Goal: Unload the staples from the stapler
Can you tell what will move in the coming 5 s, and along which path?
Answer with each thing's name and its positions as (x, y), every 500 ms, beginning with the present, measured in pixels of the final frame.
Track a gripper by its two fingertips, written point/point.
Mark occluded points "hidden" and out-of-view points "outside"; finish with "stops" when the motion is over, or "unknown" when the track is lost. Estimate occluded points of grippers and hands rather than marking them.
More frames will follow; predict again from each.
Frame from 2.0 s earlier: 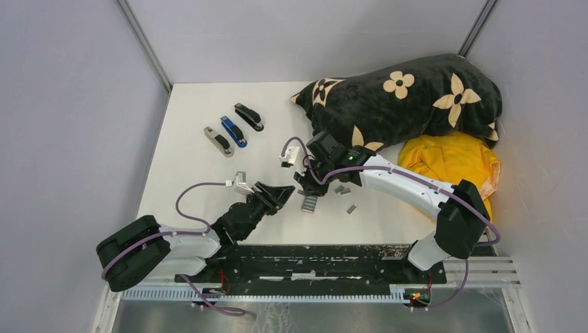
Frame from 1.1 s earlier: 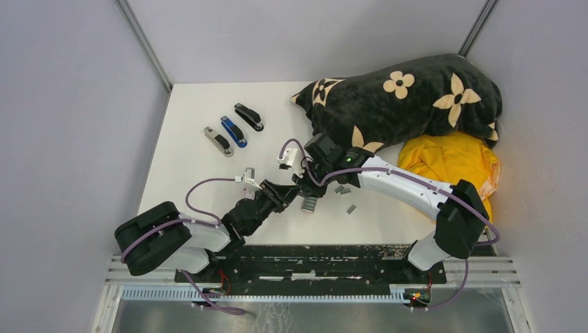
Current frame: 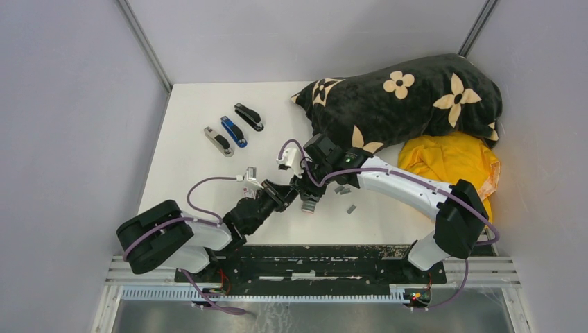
small grey staple strip: hidden (304, 191) (302, 192) (301, 192) (315, 178) (328, 165) (336, 160) (336, 160) (335, 161) (322, 179) hidden
robot's left gripper: (301, 186)/(302, 185) (299, 184)/(300, 184) (300, 187)/(301, 189) (300, 187)/(301, 188) (279, 185)/(285, 189) (305, 219)/(312, 220) (325, 215)/(331, 216) (314, 210)/(321, 210) (300, 201)/(307, 201) (283, 195)/(291, 195) (277, 201)/(284, 200)
robot's right gripper: (302, 198)/(305, 188) (308, 201)/(310, 184) (302, 201)/(301, 192) (300, 197)/(300, 195) (309, 194)/(309, 192) (331, 168)/(332, 166) (338, 165)/(339, 163) (338, 165)/(339, 163) (337, 166)/(339, 164) (325, 181)/(327, 179) (315, 202)/(316, 199)

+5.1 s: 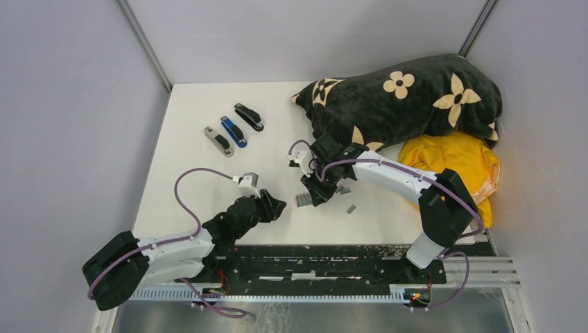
robot's right gripper: (315, 203)/(316, 201) (309, 201)/(311, 199) (308, 200)/(310, 198) (303, 201)/(306, 199) stops

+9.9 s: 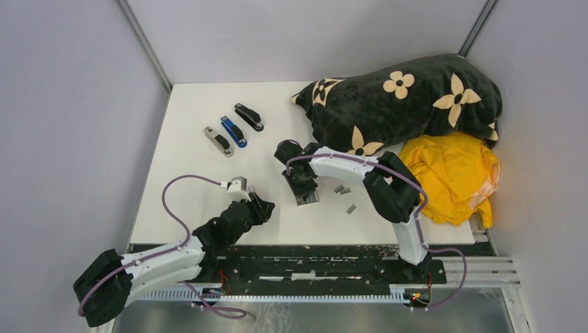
robot's left gripper: (268, 204)/(273, 203) (268, 204)/(273, 203) (275, 211)/(276, 211) (285, 208)/(286, 208) (287, 208)/(287, 208) (287, 208)/(288, 208) (289, 205)/(290, 205) stops
robot's right gripper: (300, 200)/(305, 198) (297, 201)/(302, 200) (297, 202)/(301, 201) (296, 203)/(301, 201) (296, 202)/(302, 200) (296, 200)/(303, 198) (291, 197)/(300, 196) stops

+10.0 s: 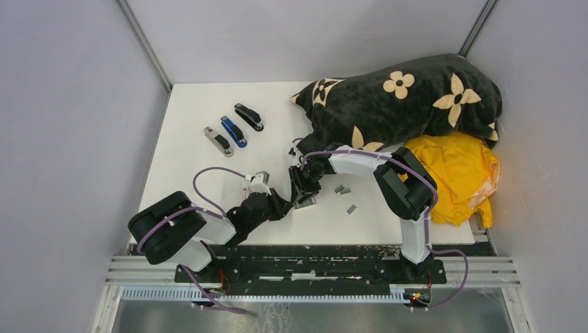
robot's left gripper: (291, 204)/(292, 204) (291, 204)/(292, 204) (291, 204)/(292, 204) (291, 204)/(292, 204) (291, 204)/(292, 203) (291, 203)/(291, 203) (288, 205)/(289, 205) (285, 202)/(287, 201) (284, 200)/(295, 205) (335, 201)/(351, 209) (348, 207)/(358, 212)
robot's right gripper: (292, 202)/(299, 201) (291, 201)/(299, 200) (292, 201)/(299, 200) (291, 201)/(299, 200) (290, 202)/(298, 201) (289, 203)/(297, 203) (289, 203)/(297, 203) (285, 197)/(294, 195) (323, 204)/(322, 180) (357, 169)/(370, 152) (362, 162)/(378, 149)

